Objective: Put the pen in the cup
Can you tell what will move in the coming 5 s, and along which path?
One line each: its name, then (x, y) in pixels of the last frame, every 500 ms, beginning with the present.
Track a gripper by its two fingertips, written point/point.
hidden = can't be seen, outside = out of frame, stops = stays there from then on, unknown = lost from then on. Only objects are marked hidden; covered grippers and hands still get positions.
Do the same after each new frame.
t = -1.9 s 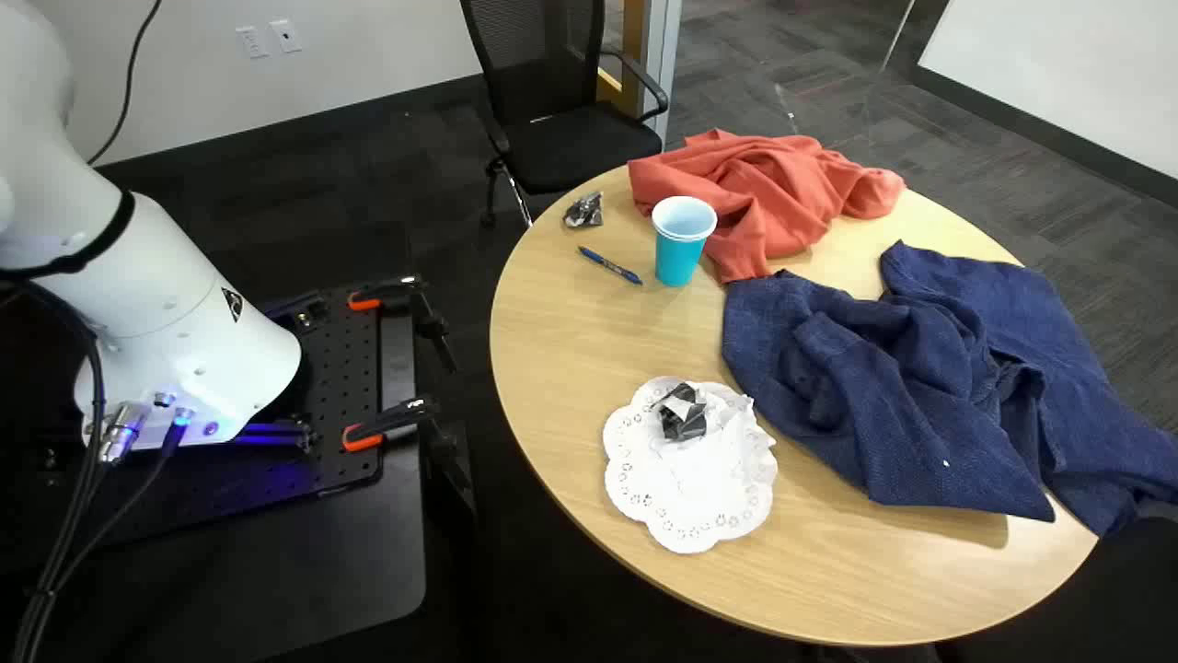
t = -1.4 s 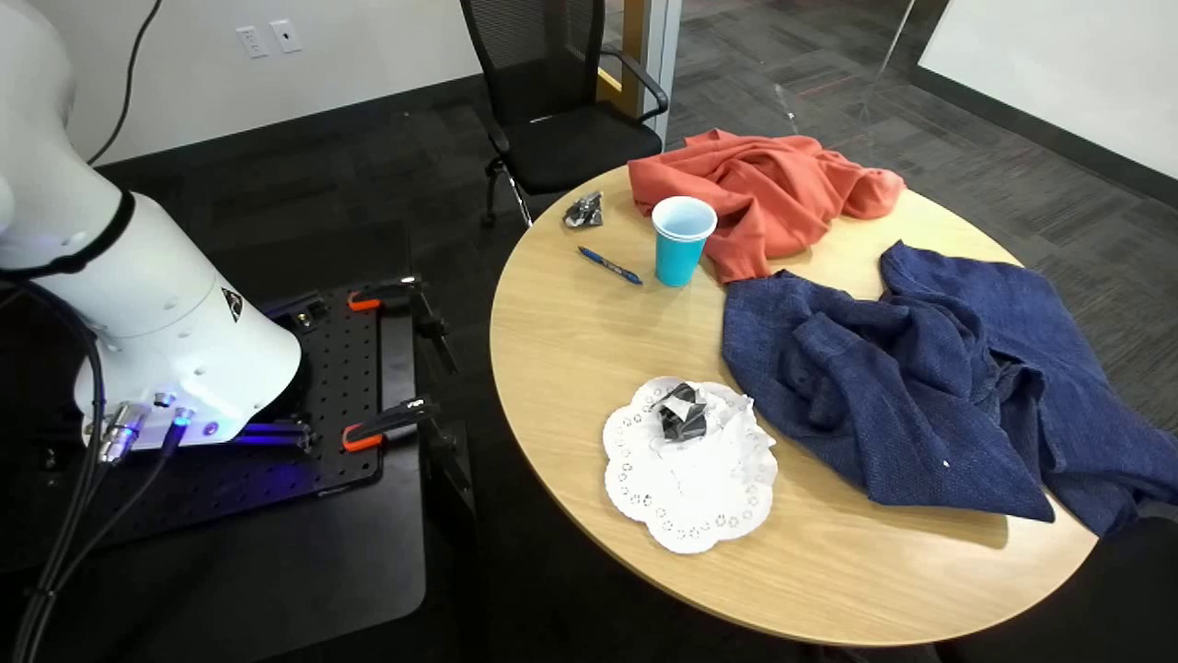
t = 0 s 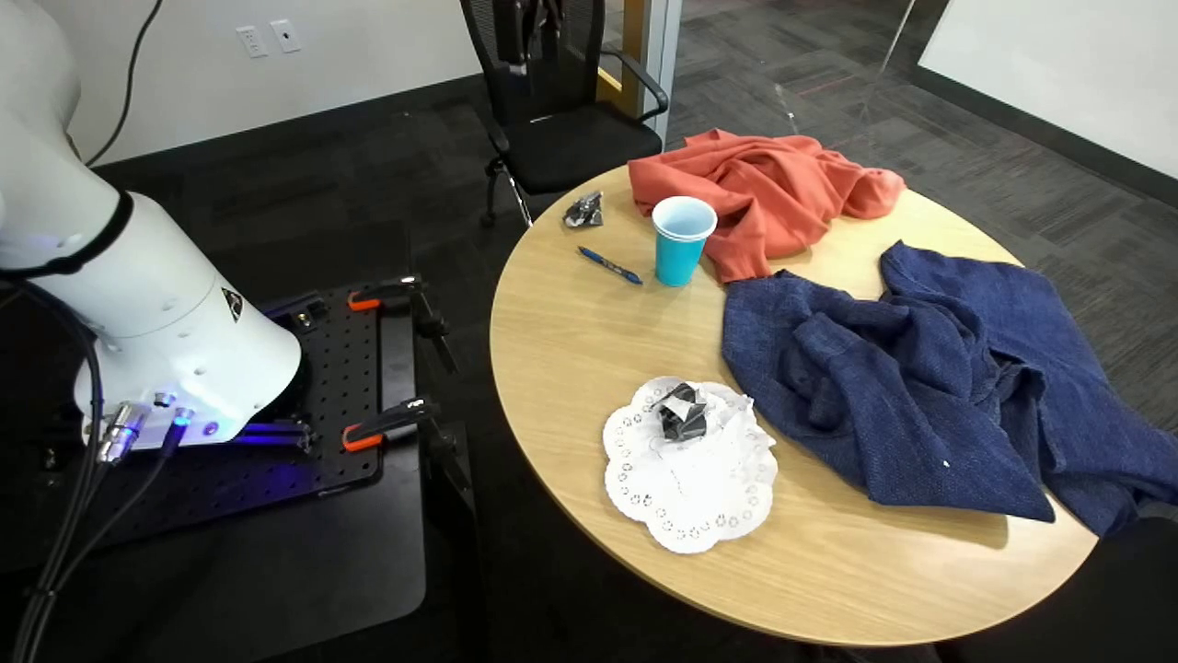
blue pen: (611, 265) (611, 265) (611, 265) (611, 265) (611, 265) (611, 265) (611, 265) (611, 265) (611, 263) (611, 260) (618, 232)
gripper: (528, 90)/(551, 61) (559, 156)/(585, 124) (578, 184)/(604, 152) (581, 191)/(608, 159) (593, 224)/(620, 194) (602, 255)/(628, 226) (605, 264)/(631, 237) (603, 272)/(631, 245) (608, 274)/(623, 259) (614, 267)/(618, 263) (612, 235)/(616, 231)

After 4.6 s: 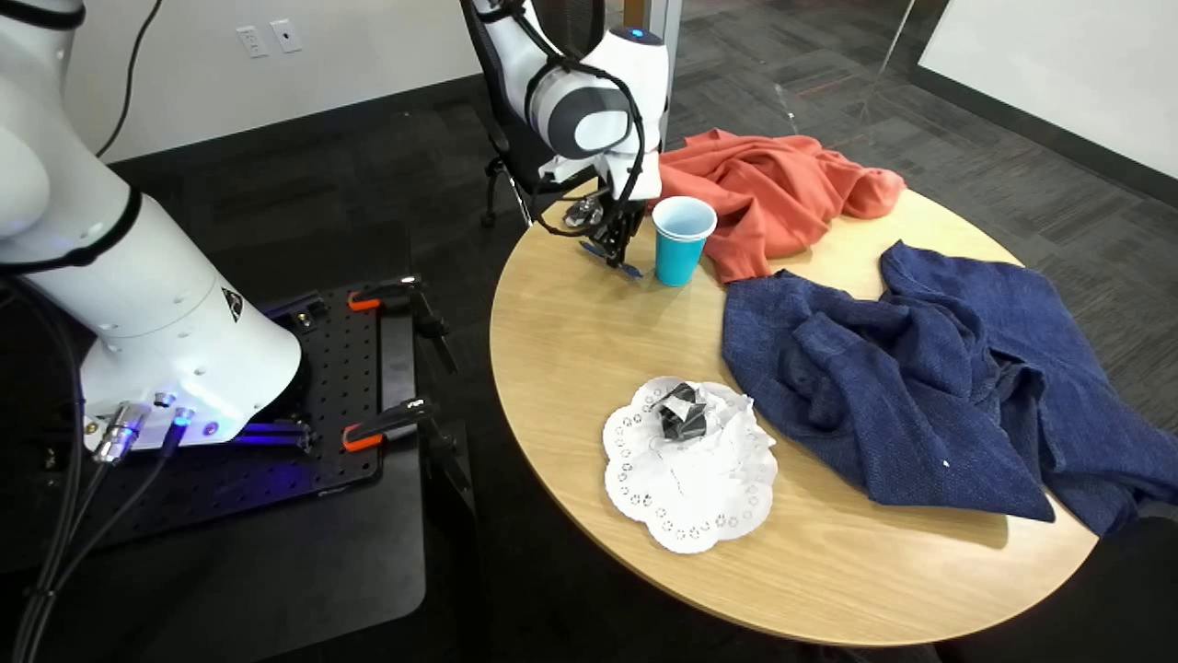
blue pen: (611, 260) (620, 226) (630, 192) (652, 167) (672, 155) (693, 157) (699, 164) (705, 167) (716, 193) (710, 206) (701, 208)
gripper: (614, 264)/(618, 260) (612, 227)/(616, 223) (632, 195)/(636, 190) (657, 165)/(661, 159) (674, 156)/(678, 151) (693, 157)/(698, 152) (698, 165)/(703, 161) (703, 166)/(708, 162) (714, 194)/(720, 190) (708, 207)/(714, 204) (700, 208)/(705, 204)

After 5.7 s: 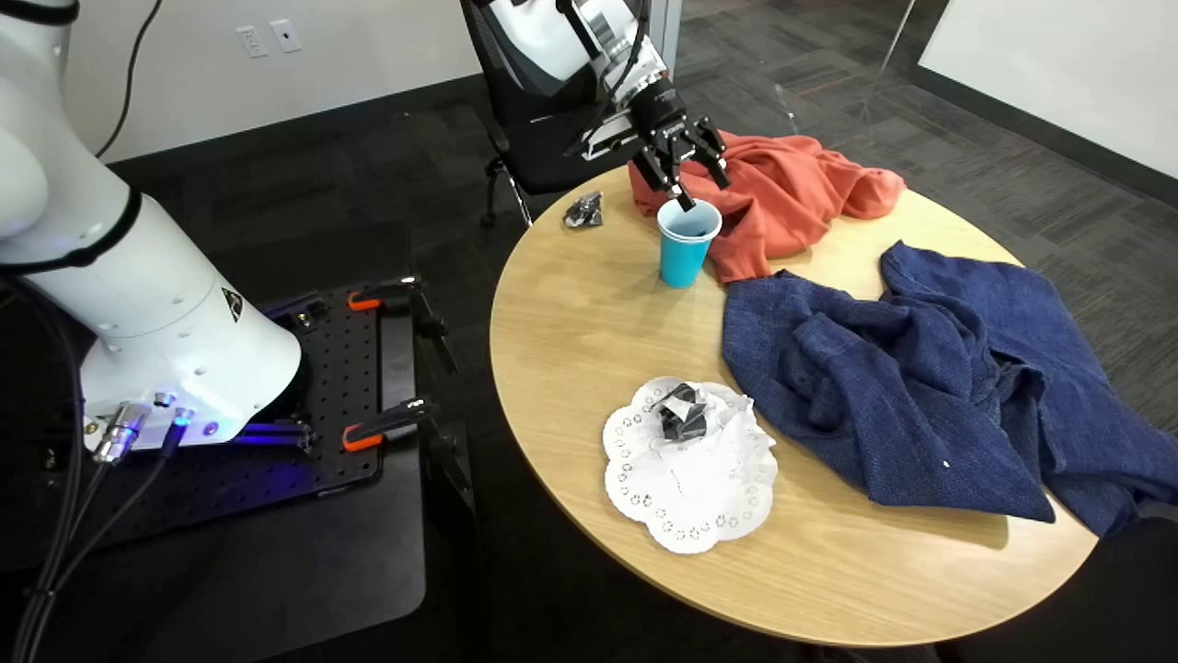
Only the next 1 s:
gripper: (691, 207)/(721, 188) (693, 178)/(736, 152) (693, 165)/(737, 137)

